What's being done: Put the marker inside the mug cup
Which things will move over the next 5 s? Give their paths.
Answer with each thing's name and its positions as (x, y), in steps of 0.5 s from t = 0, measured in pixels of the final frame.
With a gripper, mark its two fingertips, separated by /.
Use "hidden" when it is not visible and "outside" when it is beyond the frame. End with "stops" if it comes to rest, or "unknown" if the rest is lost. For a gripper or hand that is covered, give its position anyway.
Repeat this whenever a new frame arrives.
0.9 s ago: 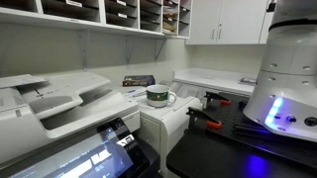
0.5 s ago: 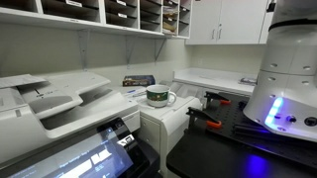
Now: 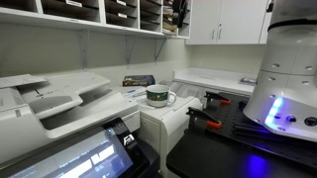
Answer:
grey marker with red cap: (141, 94) (141, 94) (141, 94) (141, 94) (141, 94) (141, 94) (141, 94) (141, 94) (141, 94) (142, 92) (146, 82)
gripper: (178, 28)/(174, 25) (165, 49)/(164, 52) (164, 55)/(162, 59) (163, 59)/(162, 62) (151, 73)/(154, 77) (142, 81)/(146, 85) (139, 86)/(144, 90) (139, 90)/(144, 93) (139, 93)/(141, 95) (138, 93)/(140, 94) (131, 82)/(133, 82)

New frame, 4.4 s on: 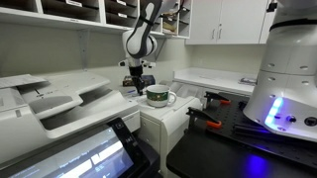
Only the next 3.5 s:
grey marker with red cap: (141, 94) (145, 84) (150, 74) (153, 70) (156, 77) (158, 85) (156, 94) (156, 94)
gripper: (139, 94)/(141, 95) (132, 84)/(134, 85) (136, 71)/(139, 71) (151, 69)/(155, 67) (152, 78)/(156, 76) (155, 82)/(158, 81) (150, 84)/(161, 80) (152, 73)/(166, 69)

